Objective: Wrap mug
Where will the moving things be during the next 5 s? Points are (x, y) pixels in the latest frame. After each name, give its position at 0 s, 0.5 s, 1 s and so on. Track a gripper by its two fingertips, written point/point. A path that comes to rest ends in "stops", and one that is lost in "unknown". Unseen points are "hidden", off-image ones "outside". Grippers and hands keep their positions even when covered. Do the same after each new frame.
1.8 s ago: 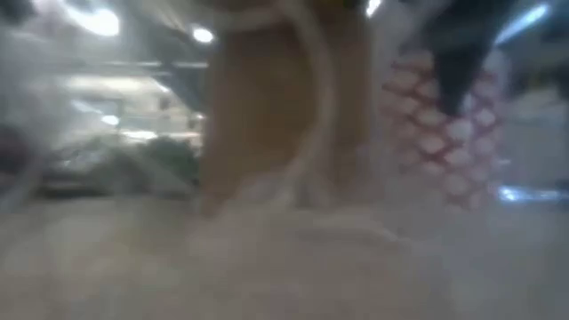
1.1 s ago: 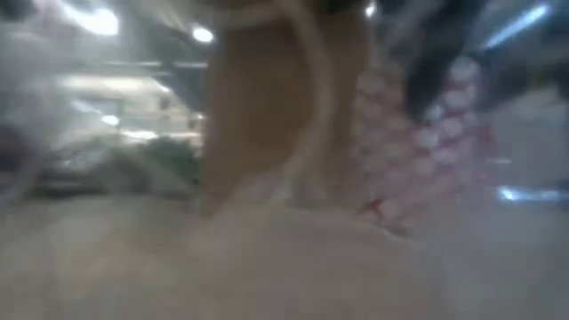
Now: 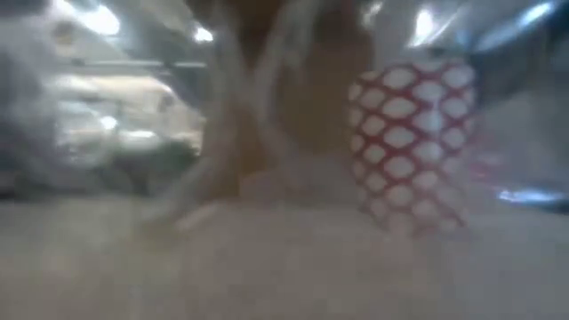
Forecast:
clear bubble wrap sheet: (284, 167) (284, 167) (284, 167) (284, 167) (284, 167) (284, 167) (289, 161) (301, 150) (342, 130) (379, 134) (382, 129)
open cardboard box: (286, 98) (288, 99) (291, 99) (299, 102) stops
left gripper: outside outside outside outside outside outside outside (49, 105)/(52, 93) (52, 104)/(58, 94) (59, 96)/(70, 86) (80, 92)/(93, 77)
right gripper: outside outside (329, 117)/(378, 111) (329, 117)/(378, 111) (398, 67)/(427, 62) outside outside outside outside (452, 36)/(468, 34) (539, 23)/(558, 27)

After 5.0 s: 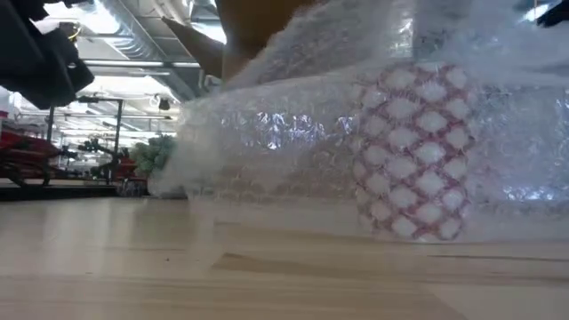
clear bubble wrap sheet: (382, 129) (380, 142) (380, 142) (380, 141) (380, 140) (380, 140) (383, 143) (383, 145) (382, 144) (381, 144) (400, 155)
left gripper: (80, 92)/(93, 77) (82, 96)/(97, 81) (92, 112)/(105, 102) (98, 113)/(109, 103) (103, 113)/(114, 104) (107, 114)/(117, 105) (108, 114)/(119, 106) (108, 114)/(119, 106) (116, 114)/(126, 106) (121, 115)/(131, 106) (121, 115)/(131, 106)
right gripper: (539, 23)/(558, 27) (436, 52)/(476, 52) (425, 11)/(474, 9) (429, 25)/(467, 24) (434, 40)/(461, 39) (429, 53)/(461, 51) (414, 70)/(444, 68) (418, 77)/(445, 76) (411, 60)/(438, 60) (406, 62)/(435, 61) (405, 82)/(440, 82)

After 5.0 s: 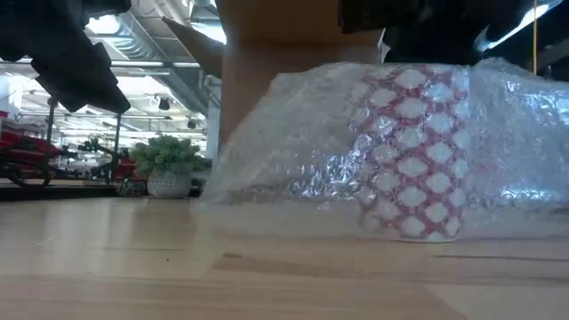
red and white patterned mug: (411, 152) (407, 151) (405, 150) (405, 151) (411, 151) (423, 149) (433, 148) (433, 148) (433, 148) (433, 148) (426, 148)
clear bubble wrap sheet: (400, 155) (395, 154) (385, 150) (382, 149) (393, 155) (397, 158) (400, 160) (397, 160) (395, 160) (392, 160) (384, 159)
left gripper: (121, 115)/(131, 106) (105, 111)/(115, 102) (142, 92)/(152, 79) (245, 68)/(253, 44) (310, 70)/(313, 42) (346, 77)/(349, 52) (375, 81)/(376, 60) (372, 80)/(373, 59) (370, 79)/(370, 58) (368, 81)/(369, 60) (363, 83)/(364, 62)
right gripper: (405, 82)/(440, 82) (396, 81)/(432, 81) (392, 69)/(425, 69) (394, 65)/(426, 64) (397, 81)/(433, 81) (401, 78)/(437, 78) (406, 72)/(439, 72) (414, 55)/(433, 52) (424, 45)/(439, 48) (445, 62)/(494, 111) (459, 76)/(530, 158)

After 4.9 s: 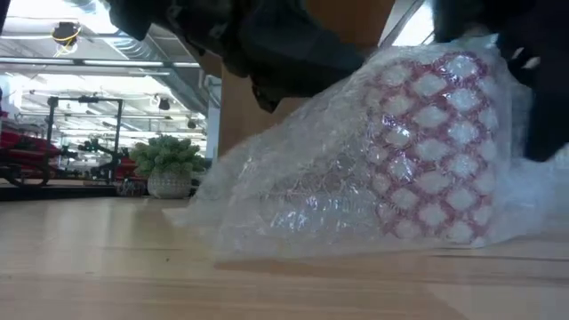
red and white patterned mug: (433, 148) (396, 148) (360, 148) (331, 148) (330, 149) (336, 147) (345, 145) (348, 145) (362, 146) (395, 148) (392, 148)
clear bubble wrap sheet: (389, 160) (365, 155) (340, 149) (320, 145) (318, 146) (318, 146) (324, 146) (330, 144) (348, 142) (384, 142) (385, 144)
left gripper: (367, 84)/(368, 62) (347, 81)/(350, 59) (327, 78)/(331, 56) (311, 76)/(317, 53) (311, 76)/(317, 53) (322, 76)/(327, 53) (261, 75)/(268, 60) (214, 81)/(223, 68) (279, 72)/(286, 51) (306, 94)/(311, 71) (314, 93)/(319, 71)
right gripper: (462, 76)/(537, 161) (443, 79)/(501, 148) (424, 82)/(466, 134) (404, 79)/(432, 110) (378, 49)/(405, 40) (356, 76)/(413, 76) (342, 80)/(415, 89) (344, 80)/(416, 89) (361, 73)/(422, 79) (397, 57)/(433, 54) (391, 58)/(426, 55)

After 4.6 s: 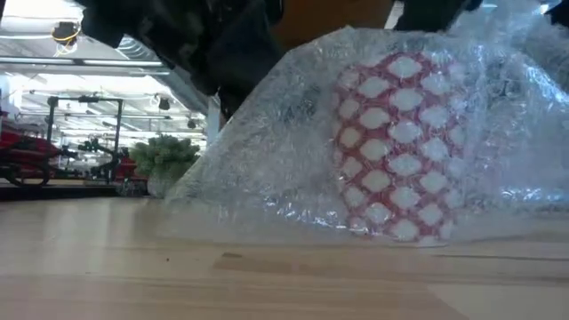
red and white patterned mug: (401, 148) (390, 148) (380, 147) (369, 146) (380, 148) (390, 150) (464, 171) (493, 172) (510, 173) (443, 162) (375, 150)
clear bubble wrap sheet: (391, 142) (384, 144) (376, 146) (369, 148) (379, 148) (389, 147) (445, 169) (439, 166) (436, 158) (387, 152) (338, 146)
left gripper: (311, 98)/(316, 76) (315, 92)/(319, 69) (318, 86)/(323, 63) (322, 80)/(327, 57) (327, 89)/(332, 66) (332, 98)/(336, 76) (319, 129)/(325, 108) (322, 121)/(329, 98) (327, 133)/(333, 113) (322, 112)/(337, 94) (318, 90)/(341, 75)
right gripper: (405, 53)/(436, 49) (388, 59)/(424, 56) (372, 65)/(412, 64) (356, 71)/(400, 71) (353, 73)/(389, 71) (352, 76)/(378, 72) (357, 164)/(382, 160) (442, 98)/(474, 96) (525, 76)/(560, 80) (467, 114)/(496, 140) (410, 153)/(433, 200)

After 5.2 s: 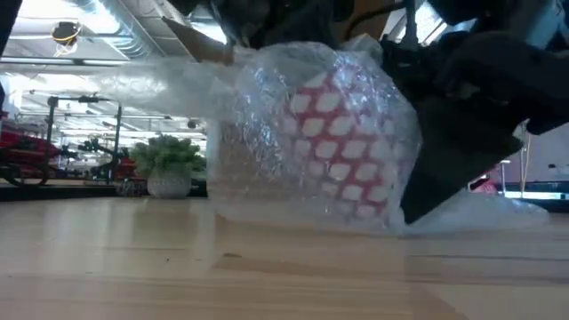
red and white patterned mug: (349, 146) (342, 144) (336, 141) (332, 139) (335, 137) (340, 136) (351, 138) (354, 143) stops
clear bubble wrap sheet: (318, 144) (321, 142) (323, 140) (325, 137) (328, 135) (333, 135) (337, 134) (327, 135) stops
left gripper: (316, 82)/(342, 68) (309, 80)/(336, 66) (303, 77)/(330, 64) (297, 76)/(324, 62) (294, 76)/(321, 62) (297, 73)/(323, 60) (305, 65)/(332, 53) (300, 54)/(326, 44) (298, 49)/(325, 41) (291, 46)/(316, 37) (283, 42)/(306, 33)
right gripper: (387, 169)/(407, 224) (393, 150)/(416, 190) (399, 131)/(424, 156) (405, 110)/(431, 124) (410, 85)/(431, 101) (448, 55)/(468, 81) (434, 65)/(460, 95) (431, 120)/(461, 167) (445, 66)/(473, 101) (433, 52)/(458, 78) (413, 56)/(436, 76)

